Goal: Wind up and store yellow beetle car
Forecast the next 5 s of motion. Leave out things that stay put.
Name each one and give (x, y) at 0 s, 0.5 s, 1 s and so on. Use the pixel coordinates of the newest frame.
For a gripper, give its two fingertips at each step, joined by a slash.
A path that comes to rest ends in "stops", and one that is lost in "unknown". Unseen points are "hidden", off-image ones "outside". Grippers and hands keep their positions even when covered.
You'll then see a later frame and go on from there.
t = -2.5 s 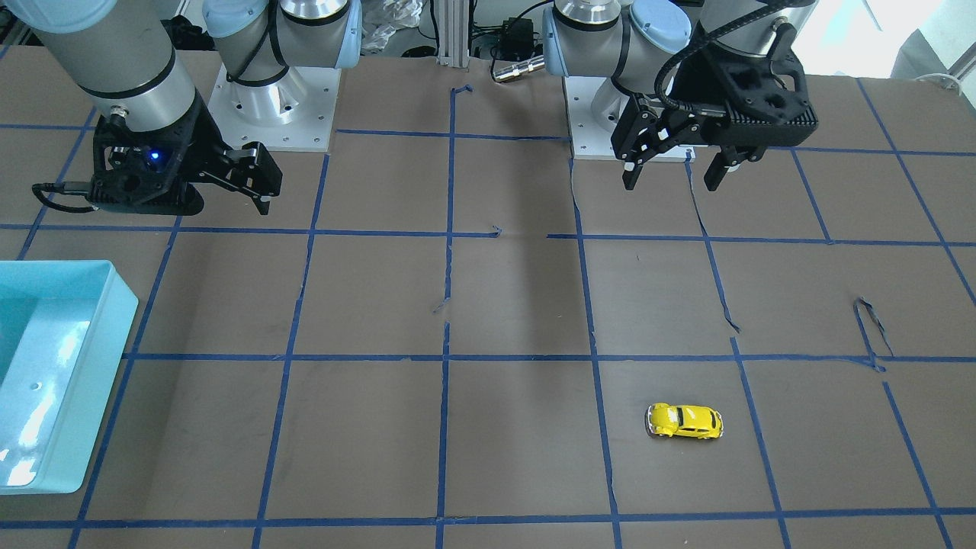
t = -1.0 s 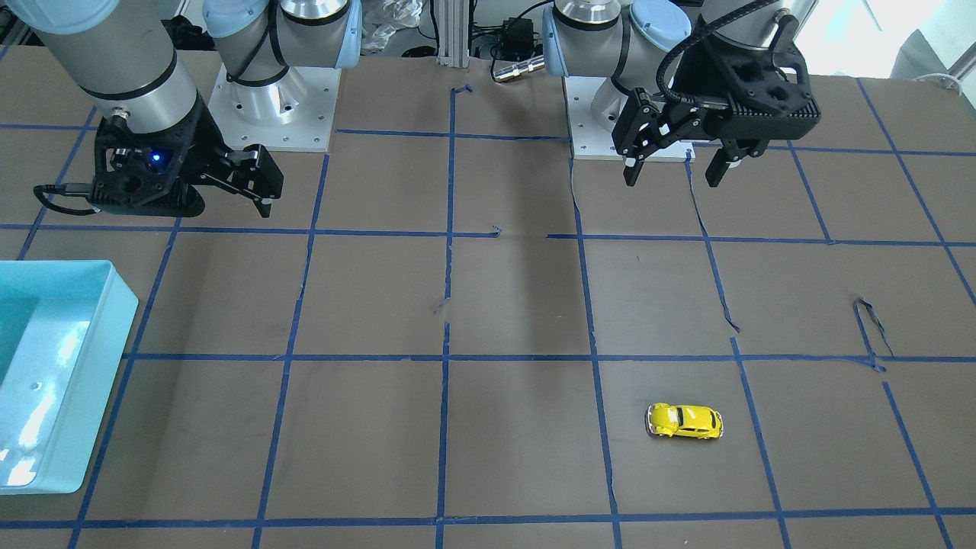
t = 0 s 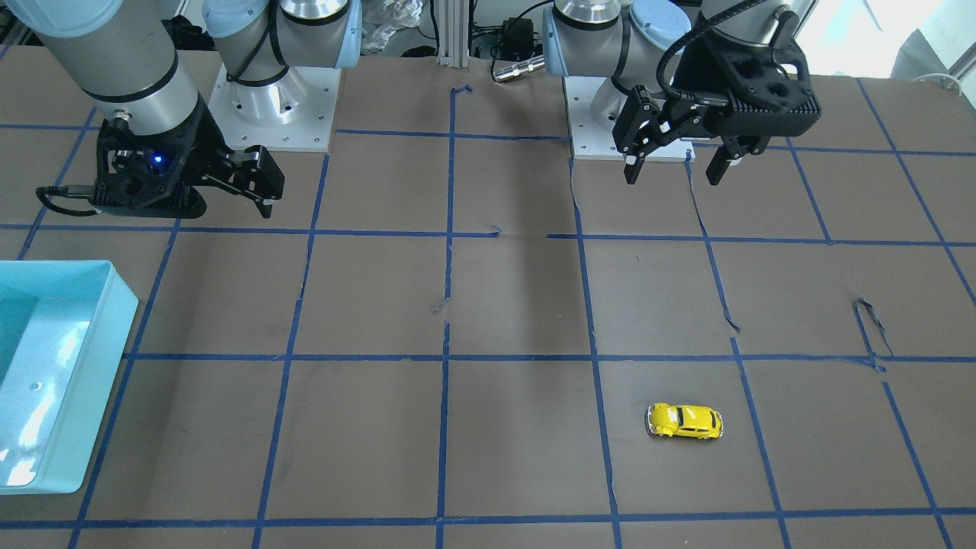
robot's left gripper: (706, 181)/(631, 181) (705, 182)/(631, 181) (706, 181)/(631, 179) (709, 183)/(633, 178) (722, 206)/(648, 188) (716, 263)/(657, 223) (720, 332)/(689, 276) (703, 371)/(684, 314) (700, 420)/(689, 362) (701, 435)/(690, 380) (702, 438)/(688, 384)

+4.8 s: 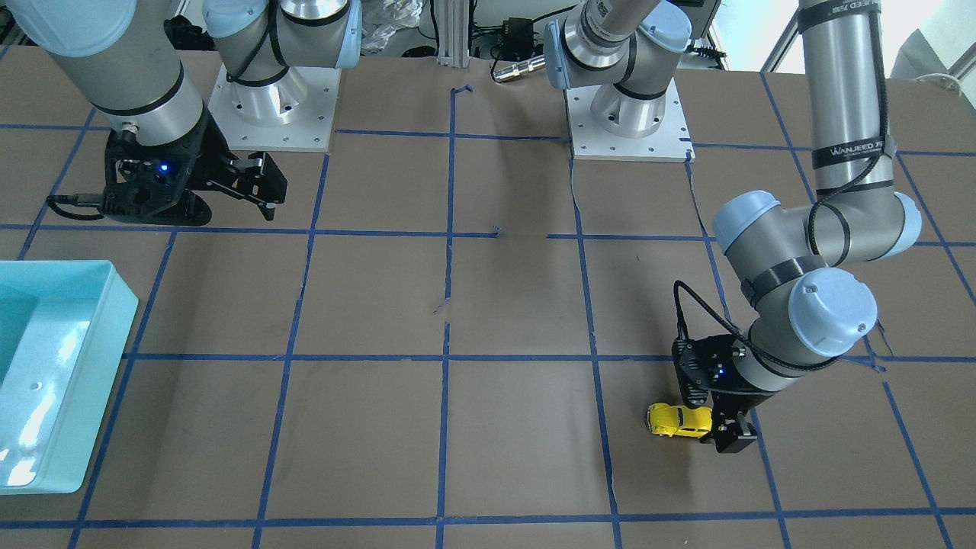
yellow beetle toy car: (685, 421) (685, 421) (685, 421) (685, 421) (682, 417) (694, 416) (707, 415) (721, 414) (741, 411) (760, 407) (748, 403)
robot's left gripper: (704, 438)/(690, 383) (698, 439)/(685, 388) (694, 442)/(681, 394) (691, 437)/(680, 398) (685, 427)/(678, 401) (692, 428)/(685, 402) (706, 428)/(698, 402) (731, 426)/(723, 401) (758, 422)/(749, 397) (781, 418)/(773, 393) (794, 421)/(781, 384)

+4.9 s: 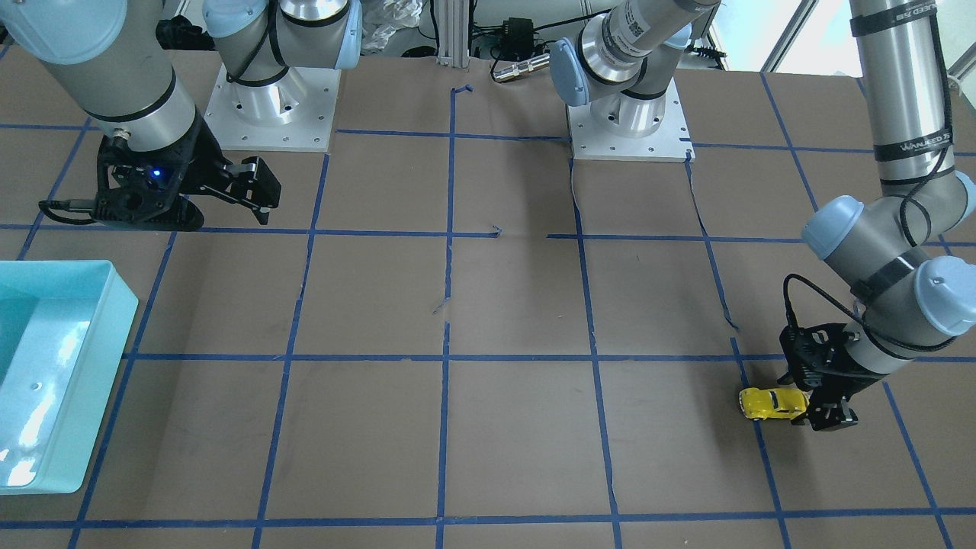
yellow beetle toy car: (776, 404) (604, 399) (432, 394) (328, 389) (241, 383) (160, 378) stops
robot's left gripper: (791, 418)/(780, 388) (803, 427)/(783, 375) (800, 426)/(781, 374) (796, 429)/(774, 376) (749, 440)/(710, 384) (734, 423)/(675, 371) (717, 398)/(648, 357) (720, 391)/(648, 350) (718, 370)/(643, 343) (729, 311)/(651, 299) (709, 254)/(632, 249)
robot's right gripper: (264, 217)/(190, 214) (263, 217)/(189, 214) (258, 217)/(184, 214) (252, 217)/(177, 213) (255, 224)/(181, 223) (253, 257)/(183, 286) (203, 297)/(149, 346) (168, 337)/(126, 390) (168, 344)/(133, 398) (176, 340)/(144, 392) (176, 348)/(153, 386)

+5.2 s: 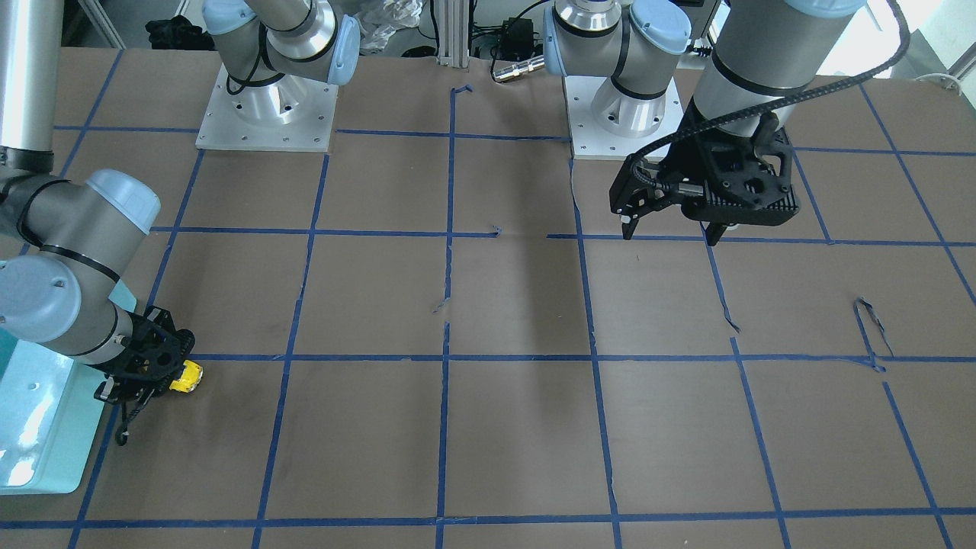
yellow beetle toy car: (165, 375) (165, 373) (113, 362) (31, 346) (20, 359) (11, 371) (19, 377) stops
robot's left gripper: (704, 242)/(629, 236) (706, 218)/(630, 215) (696, 206)/(623, 206) (695, 202)/(622, 201) (696, 199)/(623, 199) (699, 200)/(626, 201) (698, 206)/(625, 207) (701, 210)/(630, 211) stops
robot's right gripper: (172, 355)/(157, 380) (171, 359)/(153, 386) (126, 337)/(104, 367) (11, 329)/outside outside (16, 359)/outside (7, 339)/outside (22, 279)/outside (78, 255)/outside (169, 234)/(90, 230) (241, 222)/(163, 219)

